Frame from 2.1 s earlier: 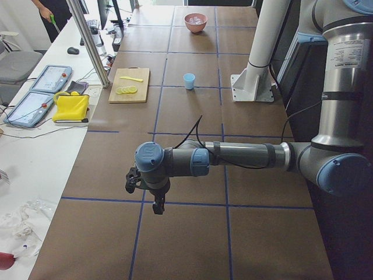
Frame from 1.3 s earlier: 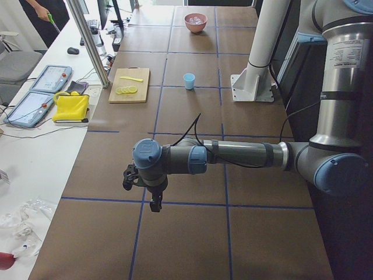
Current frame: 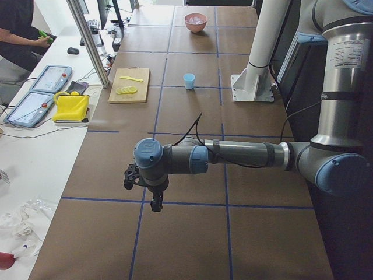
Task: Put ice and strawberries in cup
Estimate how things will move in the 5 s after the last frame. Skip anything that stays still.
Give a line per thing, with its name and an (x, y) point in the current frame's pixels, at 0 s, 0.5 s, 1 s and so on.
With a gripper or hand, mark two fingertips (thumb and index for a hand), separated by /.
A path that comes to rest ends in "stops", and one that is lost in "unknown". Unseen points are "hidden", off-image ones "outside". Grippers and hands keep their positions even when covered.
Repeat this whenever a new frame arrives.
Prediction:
left gripper: (156, 212)/(157, 208) (156, 212)/(157, 208) (157, 212)/(157, 209) (157, 212)/(157, 209) (156, 211)/(157, 208) (156, 211)/(157, 207) (156, 210)/(157, 206) (156, 208)/(156, 205) (155, 206)/(156, 203) stops
hand on the left: (49, 38)/(51, 43) (40, 42)/(44, 47) (32, 45)/(37, 51) (29, 48)/(34, 55) (32, 51)/(36, 56) (35, 53)/(37, 58) (37, 55)/(39, 59) (40, 56)/(41, 60) stops
hand on the right: (42, 37)/(46, 40) (31, 37)/(35, 40) (20, 37)/(24, 40) (14, 37)/(18, 40) (14, 37)/(18, 41) (14, 37)/(18, 41) (13, 37)/(17, 41) outside outside outside outside

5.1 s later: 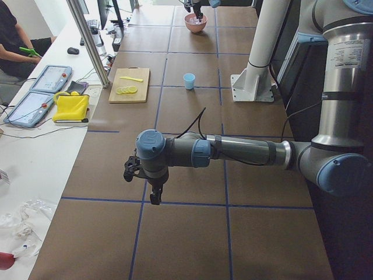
clear ice cube: (200, 22) (200, 22) (200, 22) (200, 22) (196, 19) (191, 15) (185, 15) (178, 35) (189, 66) hidden hidden
right gripper: (200, 22)/(200, 20) (200, 22)/(200, 20) (200, 22)/(200, 20) (200, 22)/(200, 20) (196, 19)/(197, 18) (191, 15)/(191, 14) (185, 15)/(185, 14) (178, 35)/(178, 34) (189, 66)/(189, 65) (189, 71)/(189, 70) (189, 75)/(189, 73)
hand on the left: (38, 58)/(40, 61) (38, 58)/(40, 61) (39, 57)/(41, 60) (45, 50)/(47, 54) (48, 48)/(49, 51) (47, 49)/(49, 51) (47, 49)/(48, 51) (47, 49)/(48, 52) (46, 53)/(45, 56) (54, 52)/(55, 55) (63, 51)/(66, 53)
hand on the right: outside outside outside (36, 59)/(39, 62) (36, 59)/(39, 62) (36, 59)/(39, 62) (36, 59)/(39, 62) (36, 59)/(39, 62) (35, 60)/(38, 62) (51, 49)/(55, 50) (67, 37)/(72, 37)

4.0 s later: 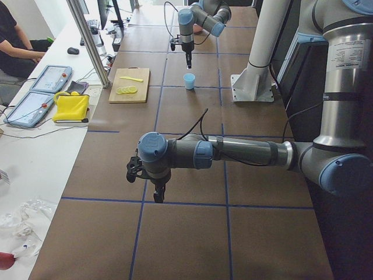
left gripper: (159, 202)/(159, 199) (159, 202)/(159, 199) (159, 202)/(159, 199) (159, 202)/(159, 199) (158, 201)/(159, 198) (158, 200)/(159, 197) (158, 199)/(159, 196) (158, 197)/(158, 194) (157, 196)/(158, 192) (157, 193)/(157, 190) (156, 192)/(157, 188)
right gripper: (189, 68)/(189, 67) (189, 71)/(189, 70) (189, 75)/(189, 73) (189, 78)/(189, 76) (190, 58)/(190, 57) (191, 37)/(191, 36) (192, 16)/(192, 15) (194, 17)/(195, 16) (195, 20)/(196, 18) stops
hand on the left: (45, 53)/(45, 56) (55, 52)/(56, 55) (64, 50)/(66, 53) (73, 49)/(77, 52) stops
hand on the right: (35, 60)/(38, 62) (52, 48)/(56, 49) (69, 36)/(73, 36) (85, 25)/(90, 24) (88, 24)/(93, 23) stops

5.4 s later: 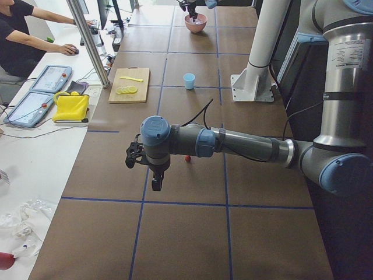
clear ice cube: (194, 22) (193, 21) (192, 19) (190, 18) (190, 34) (189, 50) (189, 64) (191, 74) hidden hidden hidden
left gripper: (156, 191)/(157, 187) (158, 189)/(159, 185) (160, 188)/(160, 184) (161, 189)/(162, 185) (162, 190)/(162, 187) (163, 192)/(163, 189) stops
right gripper: (194, 22)/(195, 20) (193, 21)/(194, 20) (192, 19)/(193, 18) (190, 18)/(190, 16) (190, 34)/(190, 33) (189, 50)/(189, 49) (189, 64)/(189, 63) (191, 74)/(191, 72) (191, 76)/(191, 75) (191, 77)/(192, 75) (191, 73)/(191, 71)
hand on the left: (73, 49)/(78, 52) (51, 46)/(56, 49) (41, 42)/(45, 45) (51, 37)/(55, 39) (52, 37)/(56, 38) (53, 37)/(57, 37) (53, 38)/(56, 38) (52, 39)/(53, 42) (53, 37)/(55, 39) (55, 34)/(57, 35) (56, 32)/(59, 31)
hand on the right: (90, 24)/(95, 24) (58, 35)/(63, 38) (37, 43)/(41, 48) (38, 45)/(41, 48) (40, 41)/(43, 44) (42, 38)/(45, 41) (43, 35)/(47, 38) (46, 34)/(49, 36) (48, 33)/(52, 35) (50, 32)/(55, 33) (52, 31)/(57, 31)

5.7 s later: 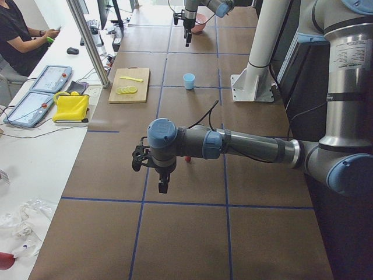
right gripper: (187, 47)/(188, 45) (190, 38)/(190, 36) (192, 29)/(193, 27) (195, 20)/(196, 18) (196, 20)/(197, 19) stops

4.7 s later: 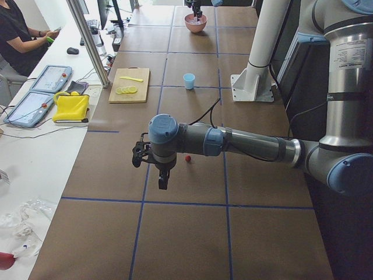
clear ice cube: (198, 21) (198, 20) (198, 20) (197, 20) (195, 17) (191, 12) (189, 24) (187, 43) (187, 61) (190, 72) (190, 74)
right gripper: (198, 21)/(198, 20) (198, 20)/(198, 19) (198, 20)/(198, 19) (197, 20)/(197, 18) (195, 17)/(195, 16) (191, 12)/(191, 10) (189, 24)/(189, 23) (187, 43)/(187, 42) (187, 61)/(187, 60) (190, 72)/(190, 71) (190, 74)/(190, 73)

